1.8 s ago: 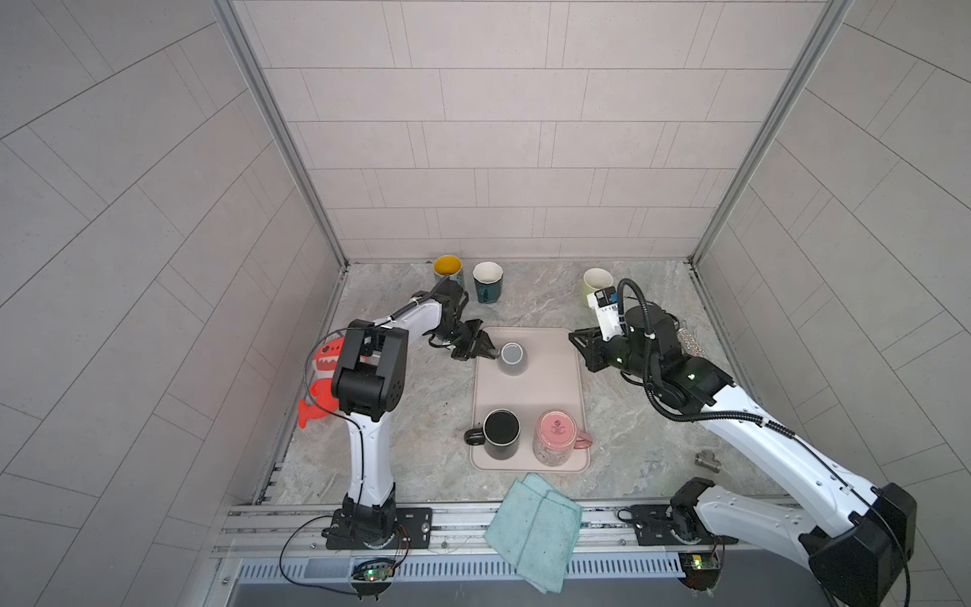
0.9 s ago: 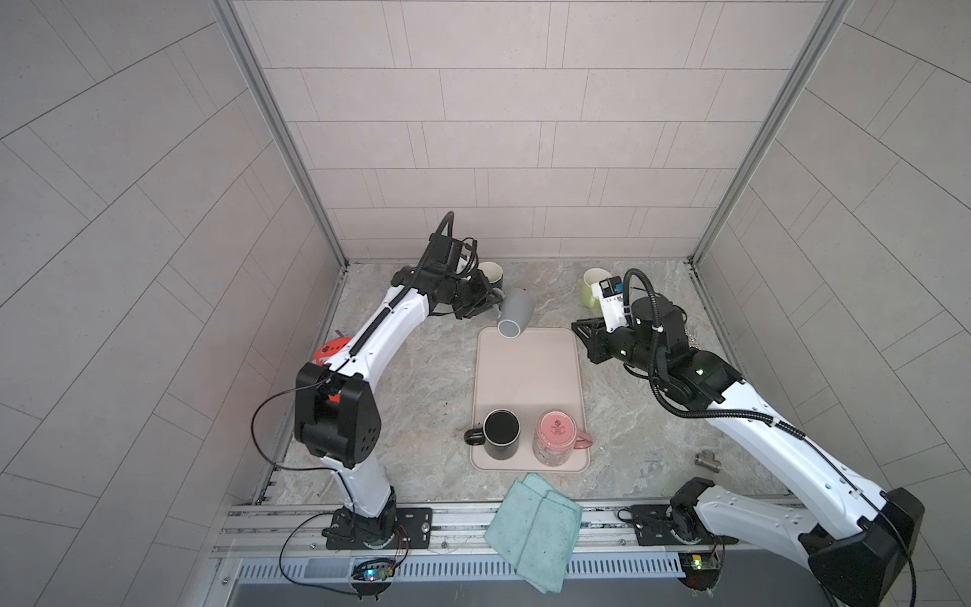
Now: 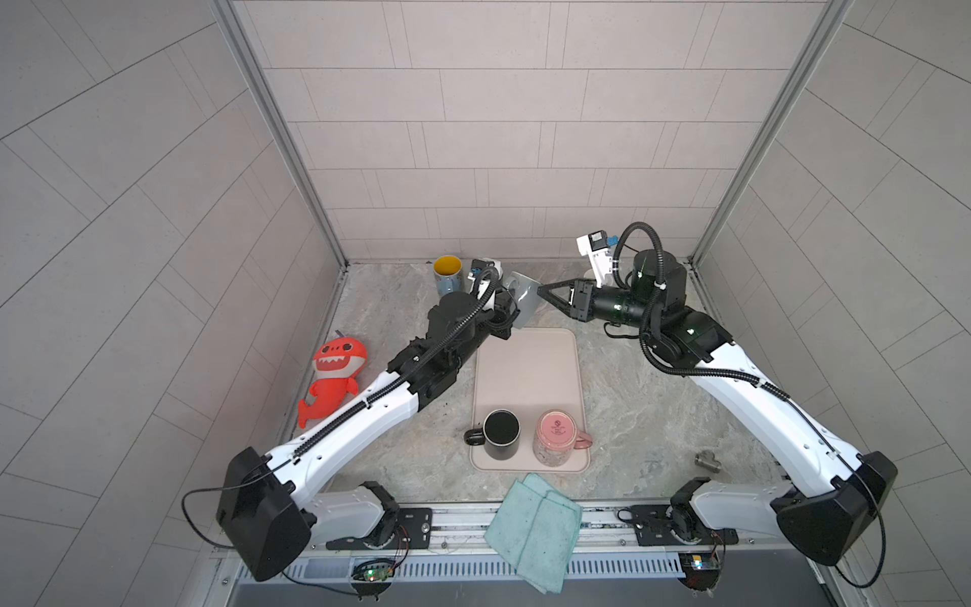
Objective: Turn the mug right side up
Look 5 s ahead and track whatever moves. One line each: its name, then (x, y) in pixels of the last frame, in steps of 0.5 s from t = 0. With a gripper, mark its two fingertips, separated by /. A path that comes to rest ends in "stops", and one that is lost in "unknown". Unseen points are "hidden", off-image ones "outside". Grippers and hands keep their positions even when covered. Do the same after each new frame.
gray mug: (522, 299) (513, 278) (526, 276) (525, 272) (530, 273) (531, 275) (528, 276) (528, 284) (531, 291) stops
left gripper: (511, 297)/(516, 302) (499, 279)/(505, 282) (513, 278)/(520, 279) (511, 273)/(518, 275) (516, 274)/(524, 276) (519, 277)/(527, 278) (517, 279)/(531, 281) (518, 285)/(534, 287) (520, 292)/(537, 293) stops
right gripper: (537, 287)/(539, 291) (531, 278)/(532, 284) (529, 266)/(531, 273) (525, 267)/(527, 273) (526, 266)/(528, 273) (526, 268)/(527, 275) (524, 271)/(525, 279) (524, 278)/(525, 285) (526, 285)/(528, 293) stops

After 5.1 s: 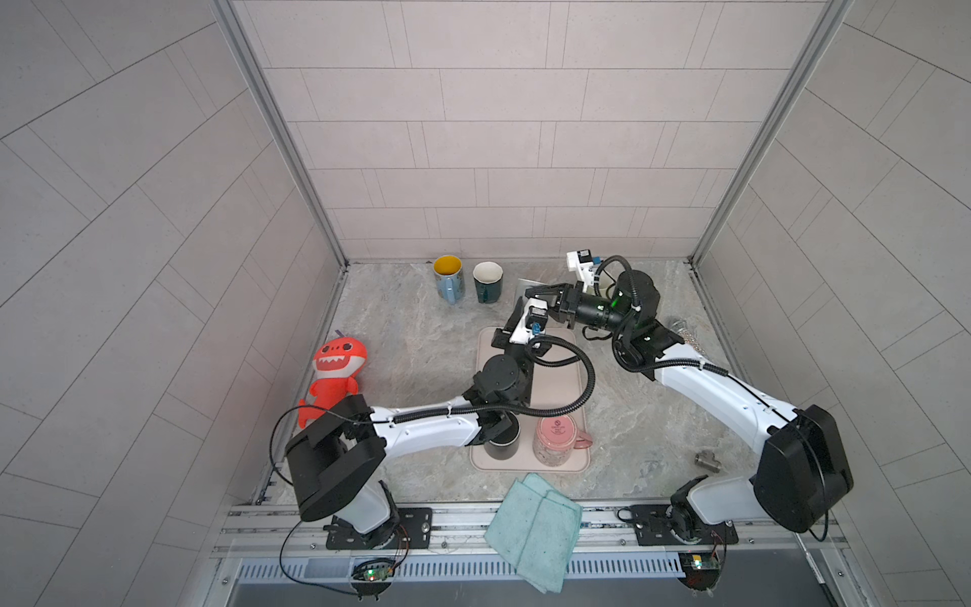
gray mug: (531, 300) (532, 302) (532, 305) (532, 310) (534, 319) (532, 328) (532, 324) (533, 313) (536, 299) (535, 289) (522, 291)
left gripper: (522, 296)/(542, 300) (522, 298)/(544, 303) (522, 301)/(546, 306) (520, 303)/(546, 308) (512, 300)/(536, 308) (504, 299)/(528, 310) (493, 300)/(516, 308) (481, 300)/(502, 301) (471, 295)/(495, 297) (463, 291)/(488, 294) (460, 292)/(484, 294)
right gripper: (525, 288)/(526, 296) (525, 290)/(526, 297) (525, 293)/(526, 300) (523, 296)/(525, 303) (524, 307)/(526, 314) (523, 315)/(525, 323) (521, 311)/(522, 318) (520, 301)/(522, 308) (524, 290)/(528, 299) (530, 278)/(536, 291) (540, 269)/(548, 288)

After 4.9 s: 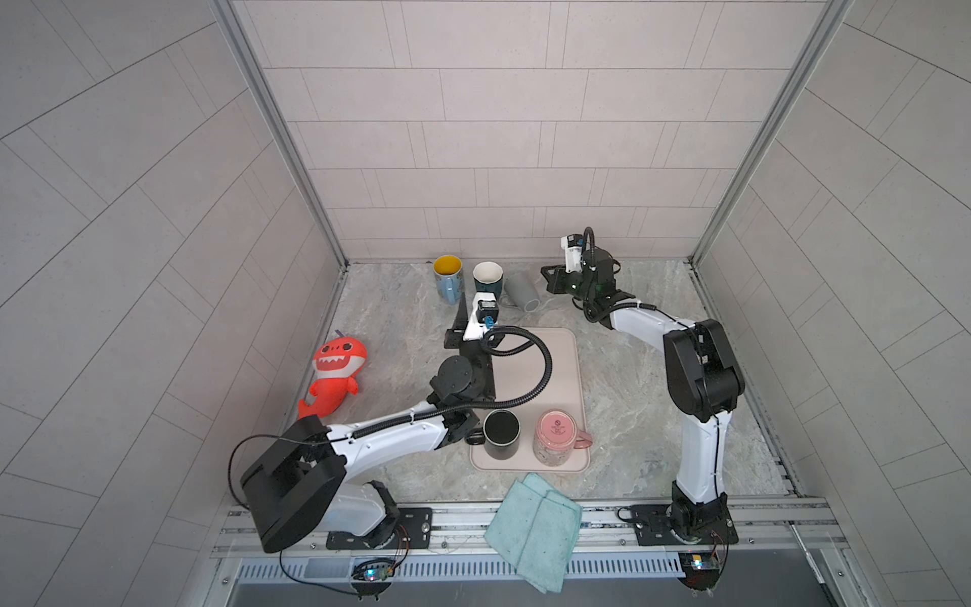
left gripper: (463, 291)/(487, 294) (448, 294)/(472, 294) (443, 294)/(469, 296) (441, 297)/(466, 298) (425, 301)/(451, 301) (407, 305)/(432, 304) (388, 310)/(413, 307) stops
right gripper: (540, 269)/(548, 288) (538, 271)/(549, 288) (532, 274)/(546, 290) (520, 284)/(534, 298) (513, 289)/(526, 302) (508, 293)/(519, 303) stops

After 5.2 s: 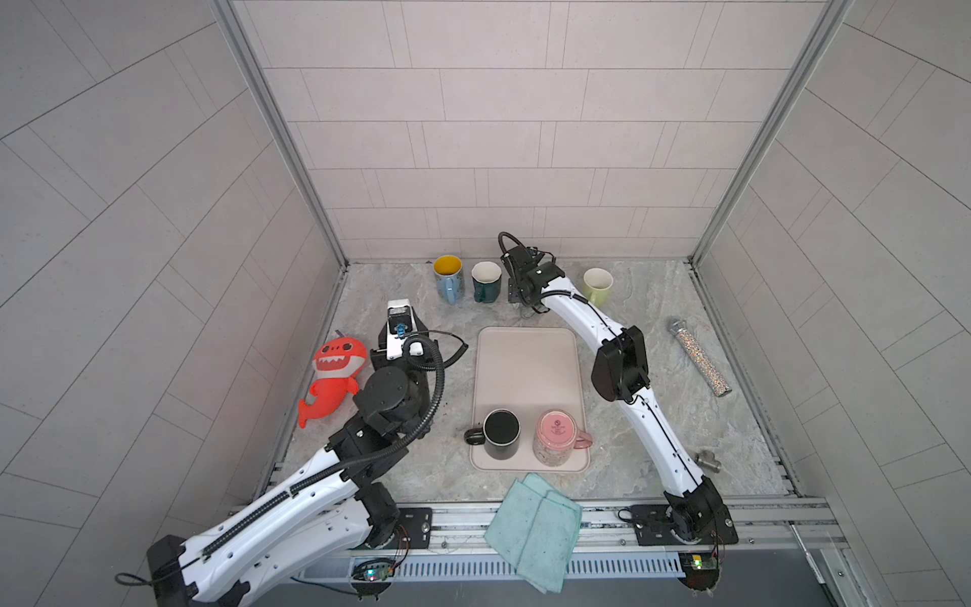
right gripper: (510, 296)/(519, 303) (511, 302)/(520, 307) (514, 300)/(523, 305) (516, 302)/(525, 307) (516, 303)/(525, 308) (517, 302)/(526, 307) (517, 302)/(526, 307) (518, 302)/(527, 307) (520, 302)/(529, 306) (526, 302)/(536, 305) (534, 302)/(543, 305)

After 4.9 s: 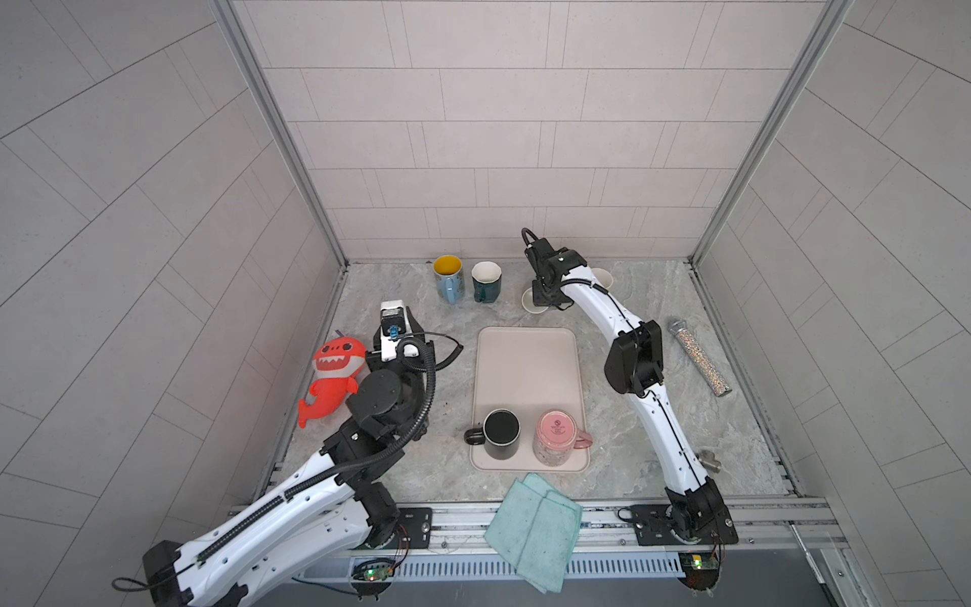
gray mug: (536, 302) (540, 303) (542, 303) (544, 302) (545, 301) (547, 300) (549, 299) (551, 298) stops
right gripper: (532, 302)/(542, 305) (539, 302)/(548, 305) (541, 299)/(551, 303) (544, 297)/(553, 301) (547, 295)/(555, 300) (550, 293)/(557, 298) (552, 290)/(560, 295) (557, 285)/(564, 291) (559, 284)/(568, 290) (563, 282)/(573, 289) (578, 291)/(596, 300)

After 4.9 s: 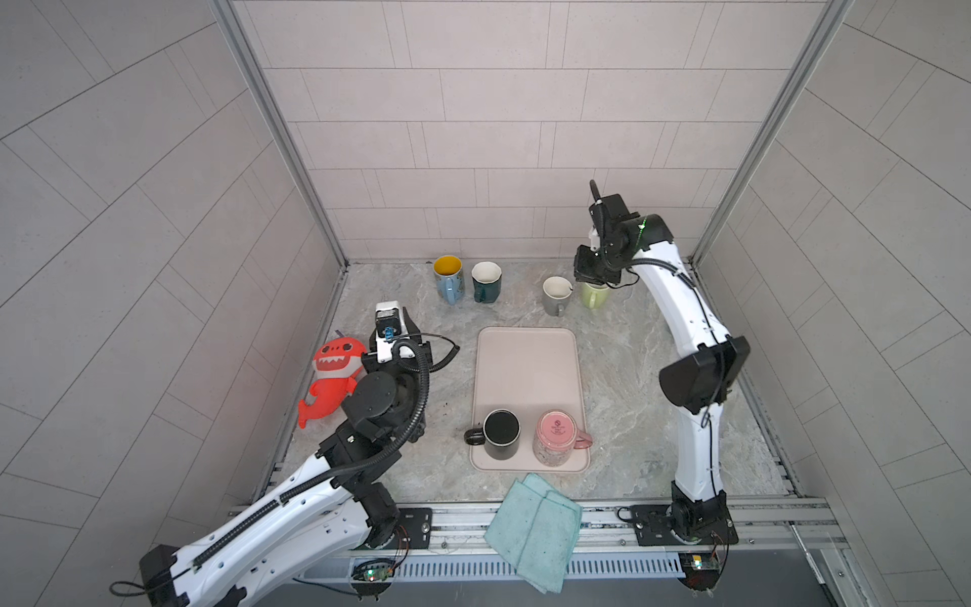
left gripper: (376, 311)/(405, 307) (369, 307)/(407, 300) (404, 302)/(431, 299) (413, 291)/(439, 290) (405, 284)/(431, 282) (400, 282)/(427, 280) (394, 282)/(421, 280) (385, 283)/(413, 282) (378, 285)/(407, 283) stops
right gripper: (575, 275)/(590, 284) (592, 355)/(621, 363) (593, 420)/(630, 440) (583, 434)/(625, 460) (580, 425)/(621, 449) (576, 425)/(609, 454) (574, 424)/(602, 455) (571, 425)/(594, 459) (568, 424)/(585, 454) (567, 420)/(577, 441) (564, 414)/(577, 436)

